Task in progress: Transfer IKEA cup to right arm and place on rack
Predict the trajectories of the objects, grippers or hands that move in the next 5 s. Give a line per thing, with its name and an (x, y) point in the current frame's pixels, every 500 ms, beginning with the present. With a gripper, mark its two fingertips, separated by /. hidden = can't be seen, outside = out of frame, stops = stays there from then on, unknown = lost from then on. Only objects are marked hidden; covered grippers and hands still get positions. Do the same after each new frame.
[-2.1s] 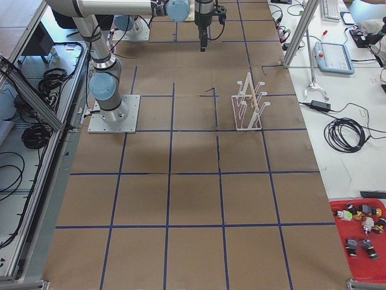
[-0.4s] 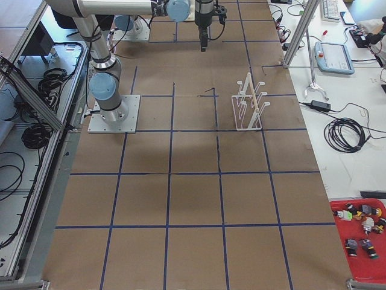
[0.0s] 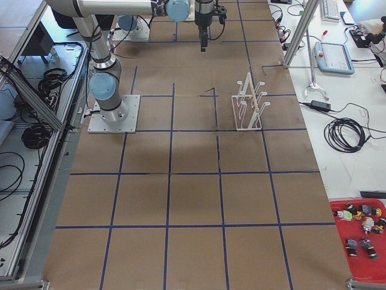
robot's left gripper: outside outside outside (206, 4)/(205, 10) (204, 9)/(204, 15) (205, 9)/(205, 15) (204, 10)/(204, 11) outside/(207, 0) outside outside outside
robot's right gripper: (201, 39)/(203, 51) (201, 39)/(203, 51) (201, 39)/(203, 51) (201, 39)/(203, 51) (202, 39)/(203, 51) (210, 37)/(211, 50) (222, 28)/(219, 44) (224, 13)/(221, 32) (223, 9)/(218, 27) (220, 10)/(215, 27) (221, 13)/(217, 30)

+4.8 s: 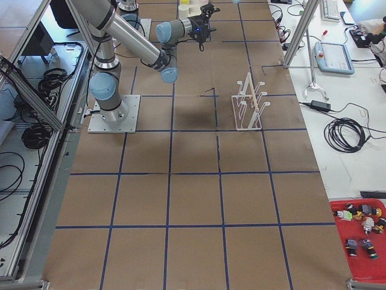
light blue cup: (236, 0) (238, 1) (228, 9) (220, 14) stops
robot's left gripper: outside outside (221, 9)/(221, 9) (215, 14)/(214, 14) (213, 16)/(213, 16) (213, 16)/(212, 16) (213, 16)/(212, 16) (213, 16)/(212, 16) (213, 16)/(213, 16) (214, 15)/(213, 15) (216, 13)/(208, 11)
robot's right gripper: (220, 11)/(217, 28) (221, 17)/(217, 33) (221, 19)/(214, 33) (217, 18)/(210, 31) (218, 16)/(211, 29) (221, 15)/(213, 28) (223, 13)/(216, 27) stops

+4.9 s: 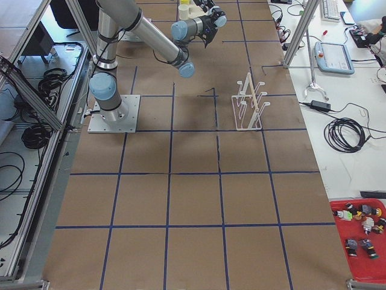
light blue cup: (218, 16) (226, 19) (234, 24) (245, 33) (254, 42) (258, 54) (262, 66) (264, 75) (263, 81) (261, 88) (261, 89)
robot's left gripper: (216, 13)/(208, 12) (220, 8)/(213, 7) (225, 3)/(222, 3) outside outside outside outside outside outside outside (186, 5)/(187, 12)
robot's right gripper: (224, 14)/(219, 24) (230, 15)/(224, 24) (241, 20)/(236, 31) (250, 28)/(248, 41) (261, 36)/(261, 49) (270, 51)/(271, 62) (269, 60)/(271, 70) (268, 69)/(270, 78) (267, 71)/(268, 81) (265, 68)/(268, 82) (267, 56)/(270, 70)

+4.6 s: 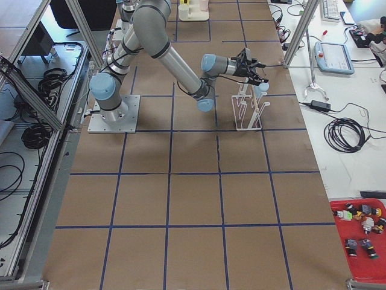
white cup: (184, 11) (184, 11) (184, 11) (184, 11) hidden hidden hidden hidden (234, 5) (232, 7) (229, 10)
robot's left gripper: outside/(187, 3) (186, 7)/(186, 13) (184, 9)/(185, 14) (185, 11)/(185, 11) outside outside outside outside (234, 0)/(233, 0) (224, 10)/(224, 10) (223, 11)/(223, 11)
robot's right gripper: (266, 67)/(268, 81) (267, 50)/(270, 64) (256, 25)/(258, 43) (240, 9)/(241, 29) (233, 9)/(229, 27) (230, 8)/(225, 24) (231, 10)/(225, 26) (230, 12)/(224, 28) (229, 13)/(223, 29) stops

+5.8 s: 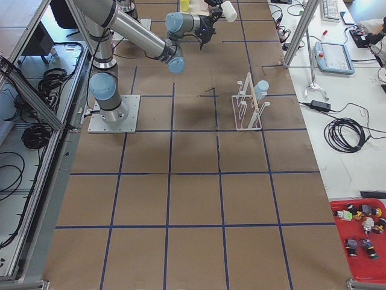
white cup: (229, 11) (229, 12) (229, 12) (229, 12) (229, 12) (230, 12) (231, 12) (232, 12) (236, 14) (249, 25) (262, 37)
robot's left gripper: (223, 12)/(223, 12) (223, 12)/(223, 12) (223, 12)/(223, 12) (223, 12)/(223, 12) (223, 12)/(223, 12) (223, 12)/(223, 12) (224, 11)/(222, 11) (229, 5)/(219, 6) outside outside outside
robot's right gripper: (225, 18)/(216, 32) (229, 12)/(220, 26) (232, 10)/(224, 24) (235, 9)/(226, 23) (237, 8)/(228, 22) (236, 10)/(230, 20) (236, 10)/(230, 20) (236, 9)/(230, 20) (242, 11)/(235, 21) (258, 17)/(252, 29) (269, 31)/(266, 45)

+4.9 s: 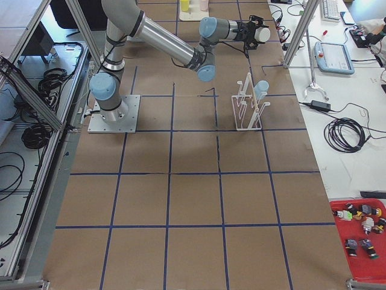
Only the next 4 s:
white cup: (261, 34) (266, 53) (270, 71) (275, 89) (273, 96) (270, 103) (265, 108) stops
robot's right gripper: (268, 29)/(265, 43) (276, 47)/(276, 61) (281, 66)/(282, 78) (280, 83)/(283, 93) (279, 91)/(282, 102) (276, 95)/(278, 105) (273, 95)/(276, 107) (276, 92)/(278, 107) (271, 86)/(272, 100)

